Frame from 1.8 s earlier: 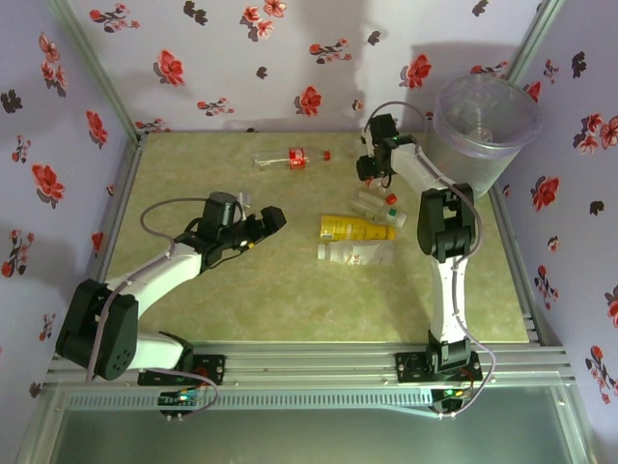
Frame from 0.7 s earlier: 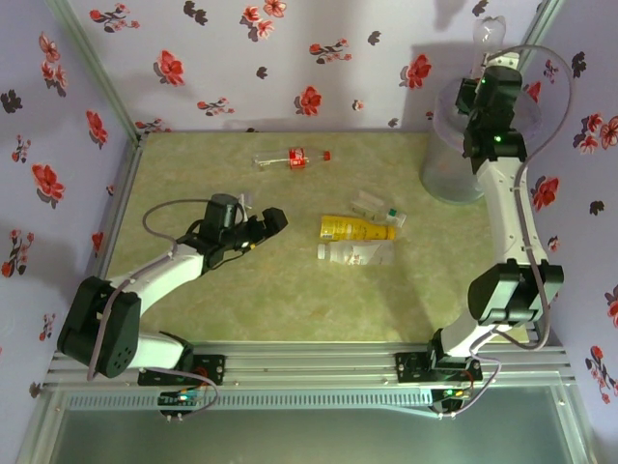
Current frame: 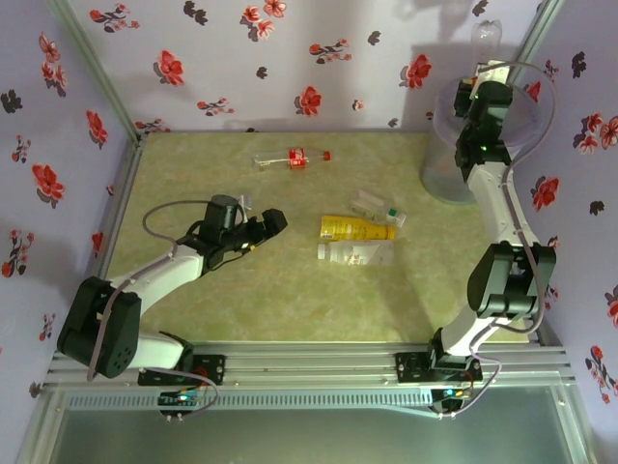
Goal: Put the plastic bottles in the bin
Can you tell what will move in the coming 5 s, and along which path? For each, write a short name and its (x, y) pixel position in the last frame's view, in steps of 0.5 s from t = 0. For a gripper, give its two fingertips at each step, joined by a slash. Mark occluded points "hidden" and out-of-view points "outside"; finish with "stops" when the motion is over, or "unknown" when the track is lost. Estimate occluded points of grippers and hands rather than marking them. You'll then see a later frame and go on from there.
clear cola bottle with red cap: (482, 64) (480, 86) (478, 109) hidden hidden hidden (485, 128) hidden hidden (472, 124) (472, 124)
robot's right gripper: (473, 83)/(497, 87) (467, 97)/(491, 99) (461, 107)/(490, 113) (459, 101)/(491, 106) (434, 110)/(459, 111) (434, 112)/(442, 111) (435, 110)/(437, 110) (426, 109)/(427, 109) (408, 111)/(434, 105) (391, 112)/(421, 103) (367, 190)/(393, 175)

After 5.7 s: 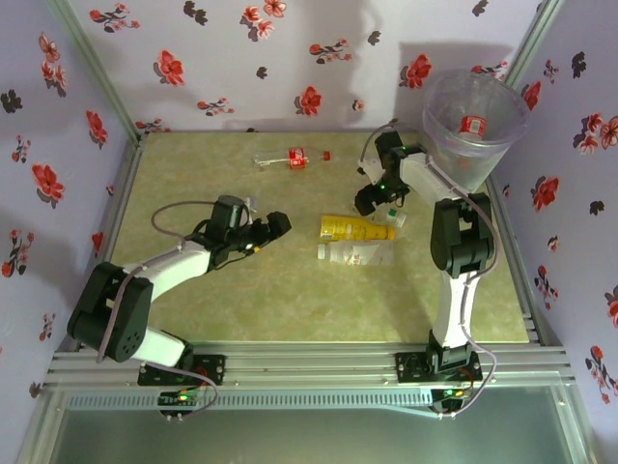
clear bottle with green label: (377, 209) (377, 208) (379, 193) (410, 145) (464, 99) (491, 76) (506, 93) (500, 106) hidden hidden hidden
robot's left gripper: (269, 239)/(290, 225) (270, 237)/(292, 224) (270, 237)/(292, 223) (272, 237)/(294, 224) (277, 237)/(299, 225) (277, 237)/(299, 225) (278, 237)/(300, 225) (278, 237)/(300, 225) (278, 237)/(300, 225) (279, 213)/(303, 204) (268, 149)/(295, 153)
robot's right gripper: (364, 210)/(386, 198) (363, 217)/(382, 207) (364, 205)/(379, 197) (383, 138)/(403, 129) (455, 99)/(477, 99) (475, 76)/(501, 79) (495, 93)/(517, 97) (490, 97)/(516, 102) (491, 102)/(519, 110) (469, 96)/(503, 104) (425, 140)/(456, 148)

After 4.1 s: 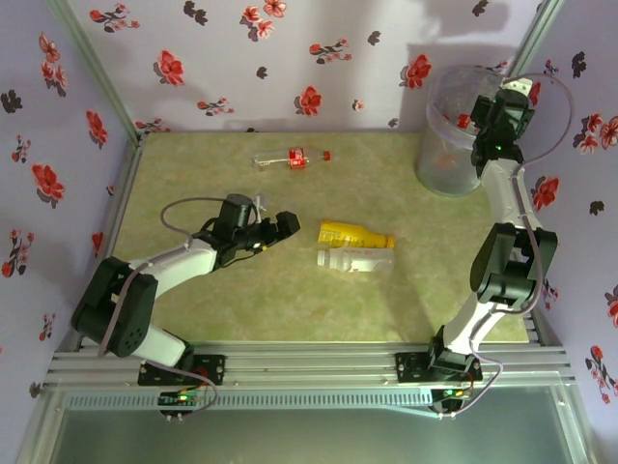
clear cola bottle with red cap: (291, 159) (291, 159) (291, 159) (291, 159) (291, 159) (291, 159) (293, 160) (292, 159) (308, 168) (318, 174) (320, 173)
robot's left gripper: (278, 237)/(300, 225) (276, 203)/(301, 195) (267, 143)/(294, 149) (261, 135)/(287, 138) (261, 157)/(286, 161) (267, 171)/(291, 181) (273, 172)/(285, 178) (272, 177)/(286, 182) (297, 205)/(311, 210) (302, 201)/(316, 206) (304, 199)/(319, 204)
robot's right gripper: (490, 101)/(519, 110) (463, 95)/(497, 103) (416, 154)/(446, 161) (397, 194)/(426, 199) (398, 198)/(427, 203) (397, 202)/(426, 206) (397, 203)/(425, 208) (378, 195)/(404, 203) (328, 170)/(355, 180) (314, 164)/(334, 173) (314, 163)/(327, 169)

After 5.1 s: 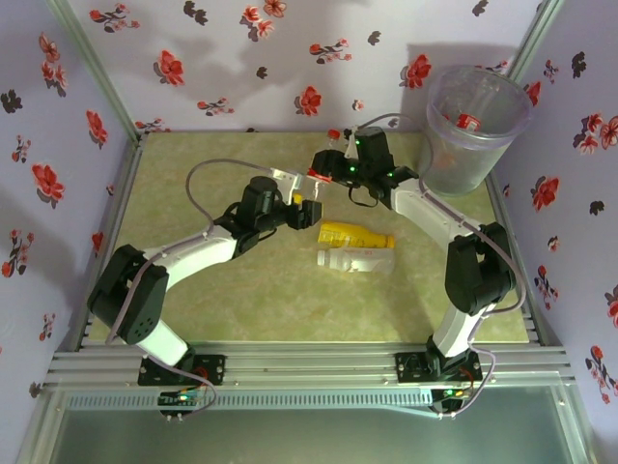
clear cola bottle with red cap: (320, 172) (371, 133) (416, 94) (433, 77) (446, 77) (460, 88) (469, 103) (476, 115) (484, 124) (488, 125) (490, 126)
robot's left gripper: (302, 198)/(321, 205) (291, 197)/(317, 207) (287, 208)/(313, 217) (287, 209)/(313, 217) (286, 212)/(312, 220) (286, 213)/(312, 221) (287, 216)/(313, 224) (289, 219)/(314, 227) (289, 220)/(315, 227) (290, 220)/(316, 228) (296, 213)/(322, 223)
robot's right gripper: (314, 163)/(327, 169) (357, 132)/(372, 136) (407, 76)/(428, 76) (423, 57)/(446, 58) (440, 58)/(462, 58) (459, 70)/(479, 72) (464, 92)/(483, 97) (469, 105)/(489, 115) (462, 98)/(495, 114) (468, 96)/(503, 113) (450, 112)/(487, 126)

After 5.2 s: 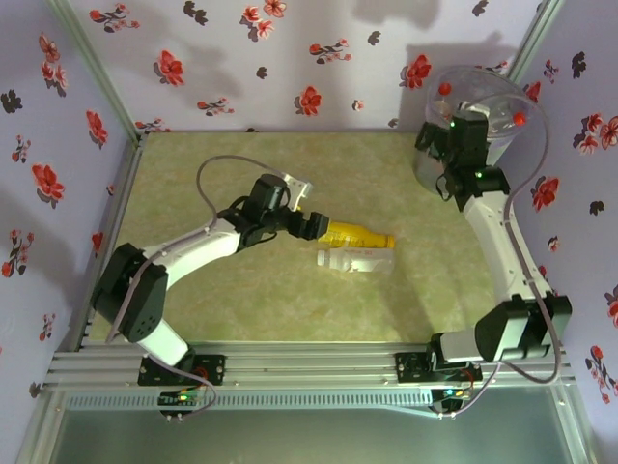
yellow bottle: (354, 236) (354, 236) (354, 234) (351, 228) (348, 221) (342, 209) (337, 196) (335, 195) (335, 196) (337, 196) (376, 163)
white translucent bottle: (357, 259) (357, 259) (358, 260) (363, 262) (368, 264) stops
robot's left gripper: (301, 210)/(327, 221) (325, 212)/(344, 231) (332, 217)/(347, 241) (325, 222)/(338, 244) (323, 222)/(333, 237) (320, 222)/(332, 234) (315, 209)/(330, 218) (317, 213)/(332, 222) (319, 213)/(333, 222) (316, 211)/(337, 223) (307, 207)/(332, 223)
robot's right gripper: (432, 130)/(467, 143) (406, 208)/(438, 218) (402, 224)/(432, 235) (403, 225)/(432, 236) (400, 227)/(429, 240) (385, 214)/(406, 231) (360, 187)/(378, 204) (346, 177)/(361, 188) (340, 173)/(351, 180) (340, 173)/(349, 178) (371, 137)/(382, 141)

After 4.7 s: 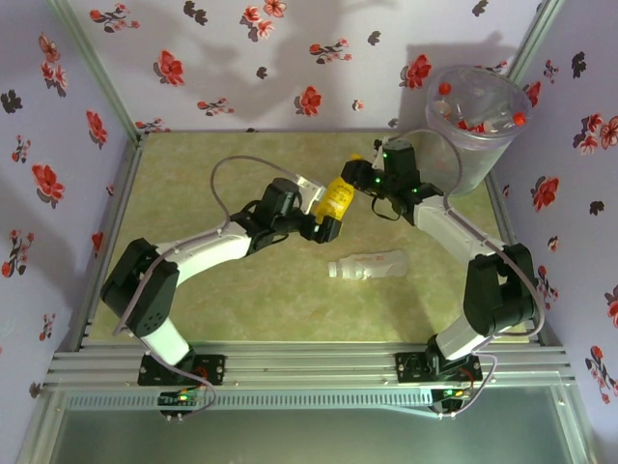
clear cola bottle with red cap: (459, 119) (459, 119) (459, 119) (458, 119) (457, 119) (455, 119) (450, 114) (446, 110) (447, 108) stops
yellow bottle: (338, 195) (401, 142) (463, 88) (484, 97) (491, 109) (484, 113) (477, 117) (472, 121) (470, 122) (467, 123) (463, 122)
robot's left gripper: (314, 208)/(340, 223) (304, 217)/(330, 232) (314, 227)/(338, 238) (316, 227)/(340, 239) (317, 228)/(341, 240) (318, 228)/(342, 240) (319, 227)/(343, 239) (320, 228)/(344, 240) (320, 230)/(344, 242) (319, 230)/(344, 242) (328, 221)/(351, 240)
robot's right gripper: (344, 171)/(353, 175) (403, 101)/(414, 106) (486, 78)/(492, 87) (519, 87)/(522, 97) (514, 96)/(521, 107) (500, 100)/(509, 112) (480, 99)/(495, 116) (476, 101)/(497, 121) (493, 109)/(506, 118) (484, 112)/(493, 119) (469, 112)/(494, 127)

